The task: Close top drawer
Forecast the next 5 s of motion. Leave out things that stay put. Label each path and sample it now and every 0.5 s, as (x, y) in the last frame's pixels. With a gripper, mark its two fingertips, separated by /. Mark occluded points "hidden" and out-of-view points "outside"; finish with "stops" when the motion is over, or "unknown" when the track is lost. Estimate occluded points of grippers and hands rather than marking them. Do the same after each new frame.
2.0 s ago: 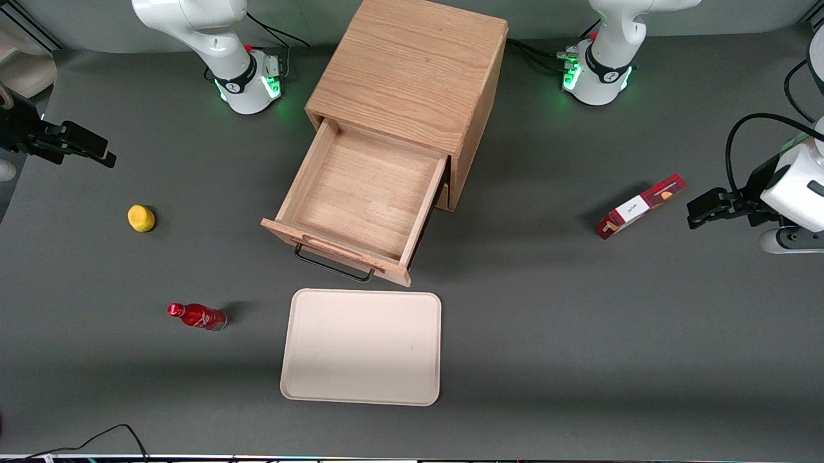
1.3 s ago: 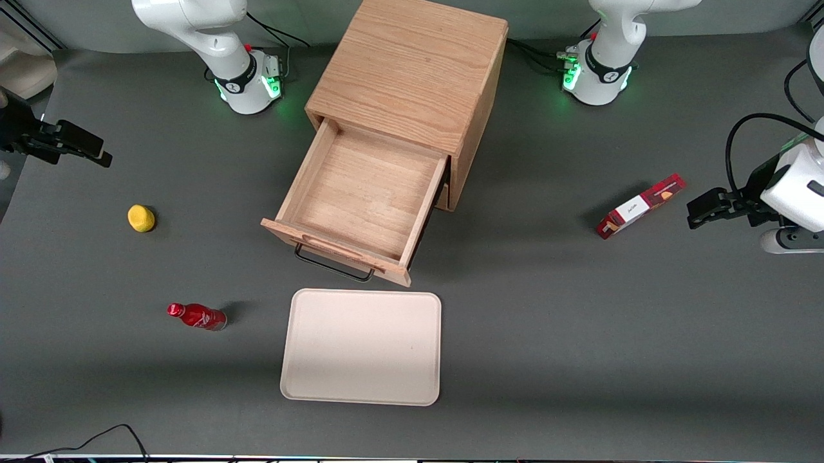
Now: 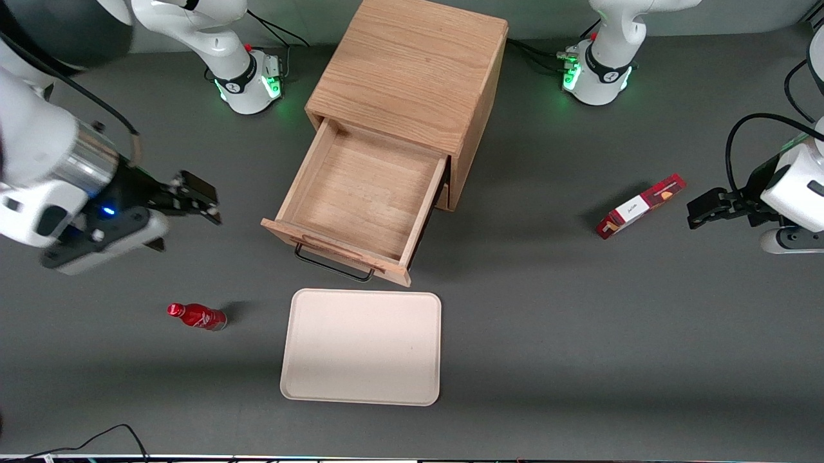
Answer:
gripper: (166, 245)/(218, 221) (235, 274)/(272, 235) (256, 292)/(286, 250) (280, 305)/(307, 265) (290, 303)/(315, 264) (296, 297)/(321, 261) (299, 293)/(324, 258) (303, 292)/(326, 258) (302, 297)/(326, 262) stops

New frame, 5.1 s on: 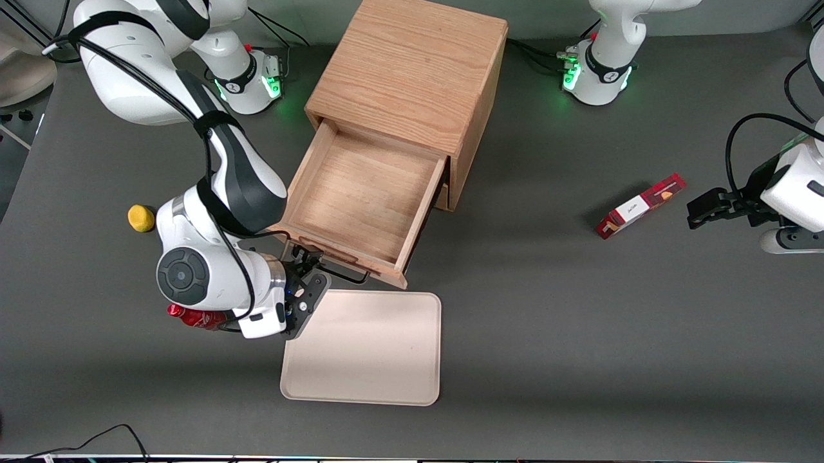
wooden top drawer: (358, 199) (354, 203) (353, 204) (357, 202) (357, 202) (357, 202) (360, 197) (365, 187) (372, 170) (379, 154) (386, 137)
gripper: (298, 302)/(320, 265) (293, 308)/(315, 271) (293, 309)/(314, 273) (296, 307)/(317, 270) (297, 307)/(318, 270) (300, 304)/(322, 267) (305, 296)/(328, 260) (315, 279)/(337, 243) (324, 260)/(346, 226) (336, 239)/(359, 205) (346, 221)/(369, 187)

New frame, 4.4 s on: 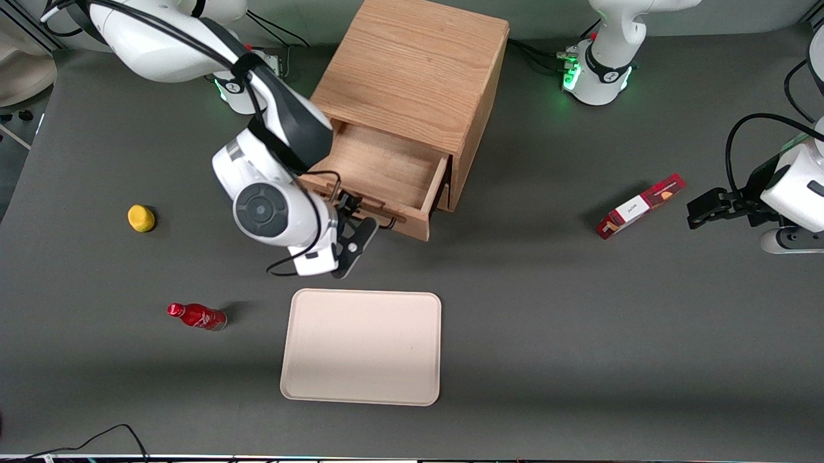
wooden top drawer: (377, 157) (385, 140) (392, 123) (397, 111) (400, 103) stops
gripper: (333, 244)/(355, 210) (344, 225)/(366, 192) (348, 208)/(371, 175) (355, 185)/(379, 153) (354, 185)/(378, 154) (355, 182)/(381, 150) (347, 156)/(388, 129) (214, 102)/(260, 119) (119, 140)/(154, 169) (82, 160)/(122, 176) (98, 136)/(146, 143)

